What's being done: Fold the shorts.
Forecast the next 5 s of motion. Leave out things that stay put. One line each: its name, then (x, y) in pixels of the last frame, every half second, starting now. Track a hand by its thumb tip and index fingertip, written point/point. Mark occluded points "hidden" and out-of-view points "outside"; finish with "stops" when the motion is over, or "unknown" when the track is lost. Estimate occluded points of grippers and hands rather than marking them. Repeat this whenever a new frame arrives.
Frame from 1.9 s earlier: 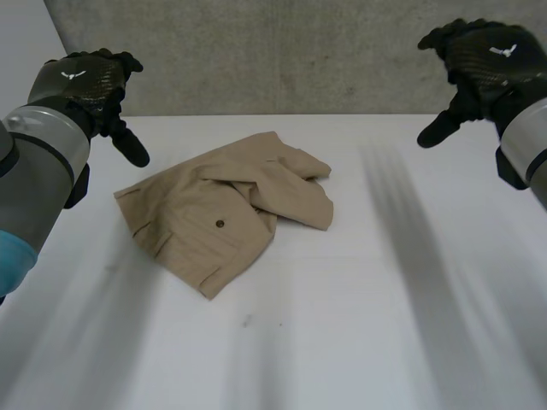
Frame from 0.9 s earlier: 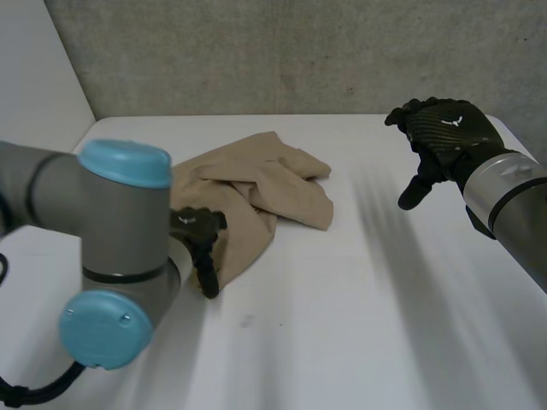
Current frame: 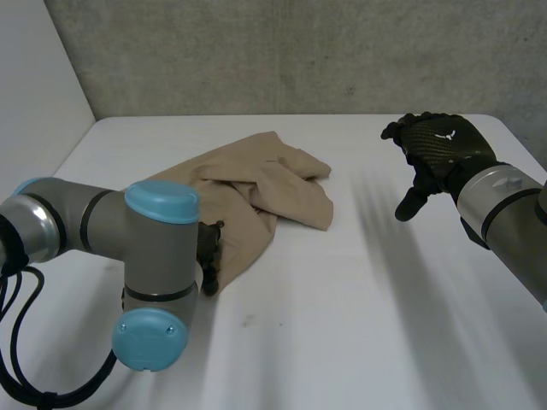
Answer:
khaki shorts: (223, 208) (223, 208) (150, 187) (76, 166) (112, 206) (176, 262) (228, 305) (237, 300) (249, 272) (232, 223) (243, 245)
left black-gloved robot hand: (210, 291)/(221, 224) (215, 292)/(221, 225) outside outside outside outside (205, 275)/(216, 201) (189, 319)/(196, 274) (195, 220)/(201, 185) (208, 156)/(214, 116) (176, 237)/(190, 161)
right black-gloved robot hand: (400, 216)/(383, 136) (397, 221)/(380, 142) (396, 221)/(377, 141) (394, 220)/(374, 141) (396, 239)/(363, 165) (398, 261)/(349, 196) (397, 275)/(341, 221) (379, 256)/(352, 226) (371, 249)/(353, 224) (353, 253)/(342, 224) (356, 252)/(349, 228)

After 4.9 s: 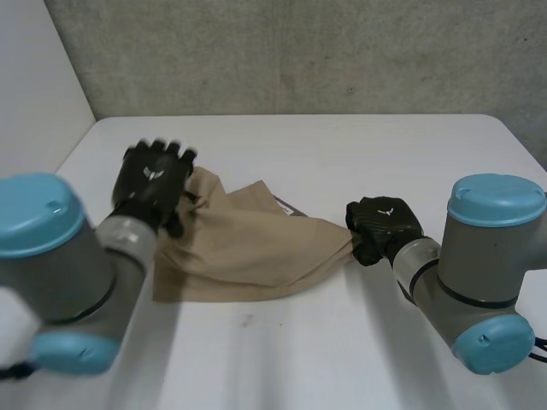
khaki shorts: (244, 246) (241, 242) (238, 239) (235, 235) (235, 159) (232, 191) (251, 71) (262, 128) (271, 226) (294, 257) (309, 222)
left black-gloved robot hand: (177, 234)/(191, 154) (174, 251)/(185, 190) (172, 267)/(180, 227) (169, 284)/(175, 264) (73, 110)/(78, 92) (79, 68)/(82, 51) outside outside (154, 315)/(170, 287) (154, 250)/(165, 235) (205, 174)/(215, 156)
right black-gloved robot hand: (356, 252)/(350, 228) (356, 253)/(349, 230) (356, 255)/(348, 231) (356, 256)/(348, 232) (388, 155)/(374, 123) (394, 120)/(376, 90) outside outside (389, 264)/(368, 241) (420, 270)/(397, 245) (410, 202)/(399, 178)

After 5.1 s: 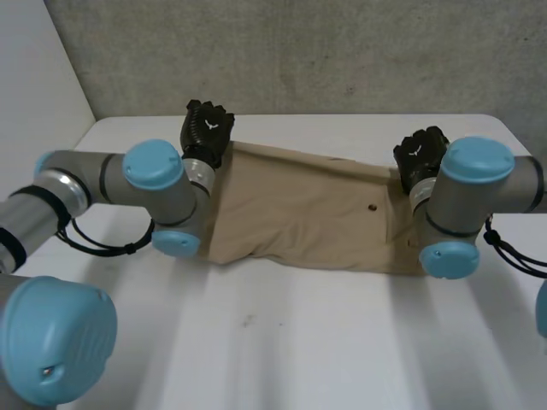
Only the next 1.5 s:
khaki shorts: (312, 212) (318, 223) (327, 227) (338, 231)
left black-gloved robot hand: (218, 161)/(228, 141) (198, 161)/(204, 84) (209, 230)/(216, 151) (191, 225)/(199, 142)
right black-gloved robot hand: (406, 186)/(398, 162) (416, 229)/(402, 159) (444, 255)/(433, 220) (363, 209)/(338, 179)

